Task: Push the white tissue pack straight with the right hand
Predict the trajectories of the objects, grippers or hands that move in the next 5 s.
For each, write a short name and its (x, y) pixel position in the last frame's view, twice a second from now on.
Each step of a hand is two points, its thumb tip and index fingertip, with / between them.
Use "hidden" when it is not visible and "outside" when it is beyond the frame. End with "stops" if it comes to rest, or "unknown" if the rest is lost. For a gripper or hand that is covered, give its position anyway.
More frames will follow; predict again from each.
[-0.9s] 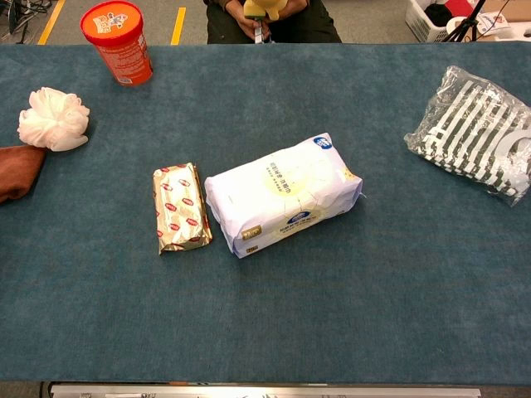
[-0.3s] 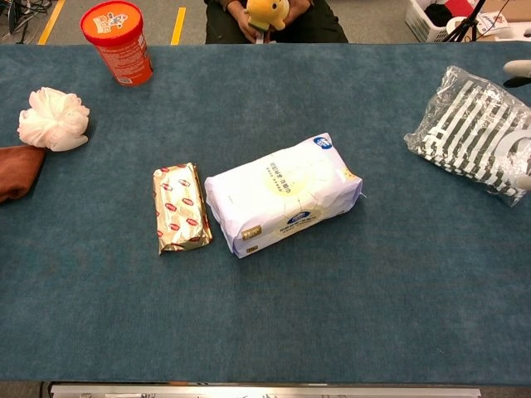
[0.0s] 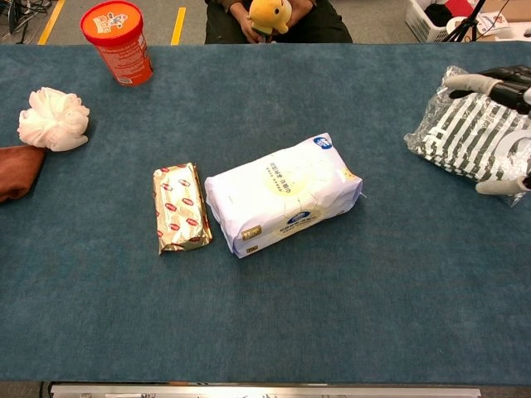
white tissue pack: (282, 193) (282, 193) (282, 193) (281, 196) (279, 176) (295, 174) (288, 172) (288, 173) (284, 145) (284, 160) (286, 160)
right robot hand: (478, 188)/(446, 81) (382, 197)/(343, 109) (339, 197)/(296, 120) (327, 200)/(295, 151) (324, 183)/(298, 129) (333, 183)/(314, 130) (347, 179)/(315, 96) (343, 182)/(313, 115) (335, 157)/(317, 99) (329, 168)/(311, 115) (348, 145)/(325, 68)

